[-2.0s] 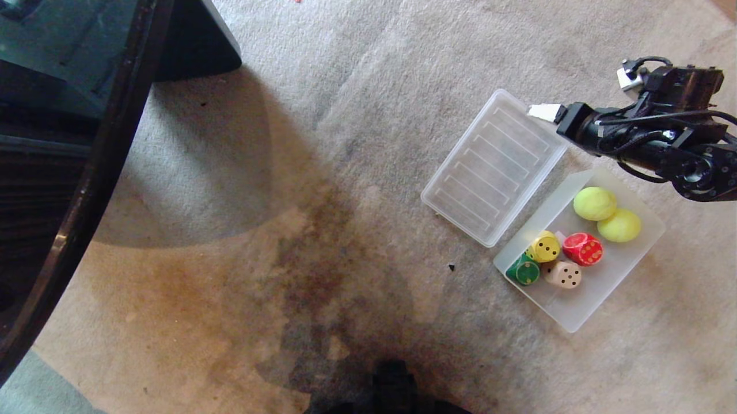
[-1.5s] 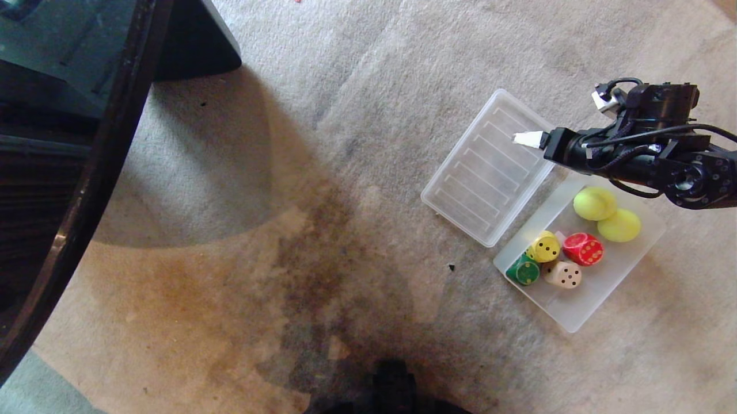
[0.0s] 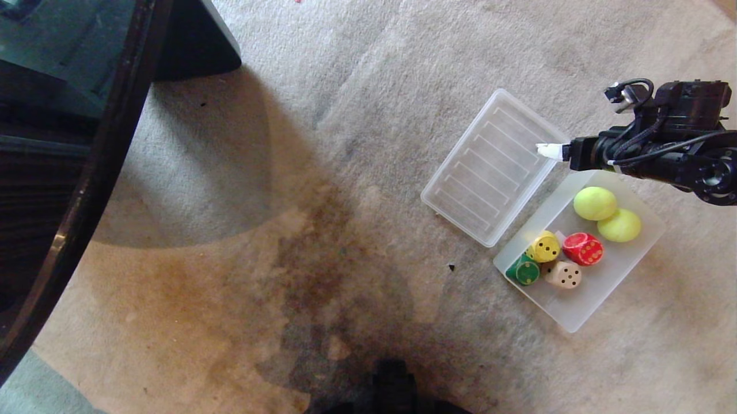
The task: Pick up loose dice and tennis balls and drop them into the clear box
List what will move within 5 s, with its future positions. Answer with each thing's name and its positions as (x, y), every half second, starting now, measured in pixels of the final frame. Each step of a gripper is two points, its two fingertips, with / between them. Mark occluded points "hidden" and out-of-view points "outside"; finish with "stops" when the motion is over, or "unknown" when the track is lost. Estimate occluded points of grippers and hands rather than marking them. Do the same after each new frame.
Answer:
clear plastic lid: (495, 168) (495, 168) (495, 168) (495, 168) (495, 168) (504, 139) (512, 115) (513, 118) (515, 141) (518, 191) (531, 233)
robot's right gripper: (537, 154)/(580, 147) (535, 160)/(578, 150) (549, 159)/(572, 153) (559, 157)/(560, 157) (560, 158)/(560, 157) (580, 143)/(581, 143) (606, 123)/(607, 122) (607, 132)/(608, 132) (620, 156)/(621, 156) (628, 205)/(629, 205) (644, 233)/(645, 233)

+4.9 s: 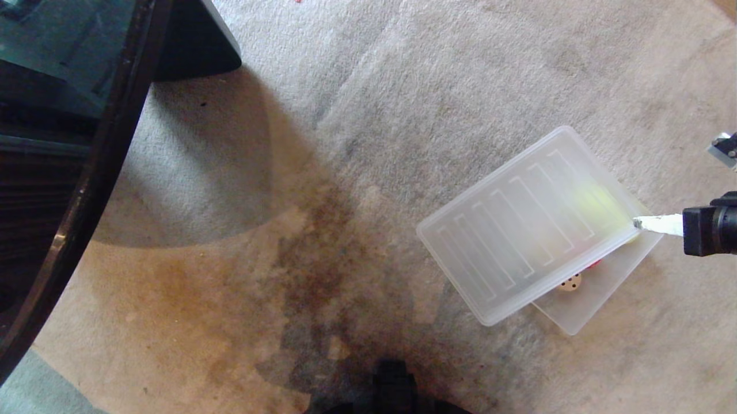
clear plastic lid: (529, 227) (549, 272) (555, 275) (581, 281) (587, 279) (591, 274) (595, 269) (598, 266) (599, 264) stops
robot's right gripper: (641, 228)/(642, 227) (661, 260)/(662, 259) (662, 261)/(663, 261) (695, 277)/(697, 276) (700, 273)/(701, 273) (702, 266)/(703, 266) (704, 257)/(705, 256) (699, 250)/(700, 249) stops

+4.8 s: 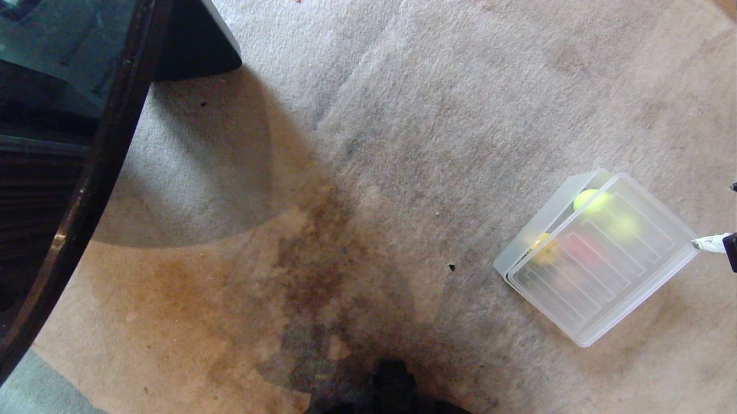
robot's right gripper: (701, 247)/(702, 247) (684, 251)/(690, 248) (671, 252)/(698, 238) (677, 264)/(702, 253) (671, 294)/(672, 293) (661, 308)/(662, 308) (659, 318)/(660, 318) (656, 312)/(657, 312) (649, 297)/(650, 297) (644, 290)/(645, 289) (634, 285)/(635, 285)

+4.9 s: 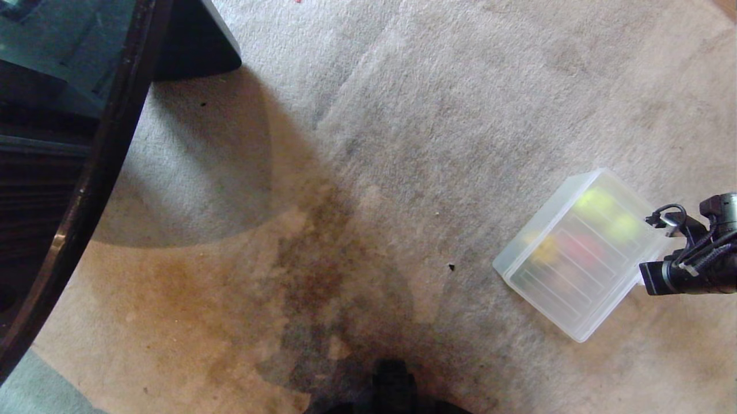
clear plastic lid: (592, 255) (590, 255) (589, 254) (587, 253) (587, 253) (587, 253) (587, 253) (587, 253) (587, 253) (582, 255) (565, 264)
robot's right gripper: (638, 286)/(639, 286) (630, 287)/(631, 287) (638, 297)/(639, 297) (680, 306)/(681, 306) (697, 341)/(698, 341) outside outside outside outside outside outside

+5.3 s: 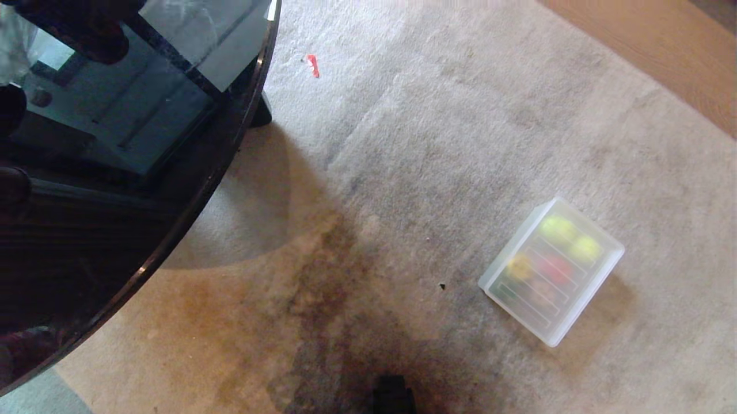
clear plastic lid: (555, 270) (543, 281) (533, 292) (526, 305) (519, 319) (515, 332) (512, 346) (510, 361) (507, 377) (507, 390) (508, 399)

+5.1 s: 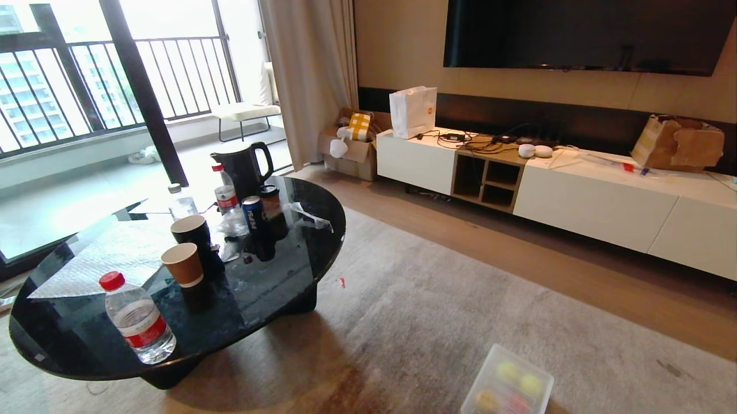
clear plastic lid: (508, 400) (520, 413) (524, 413) hidden hidden hidden hidden hidden hidden hidden hidden

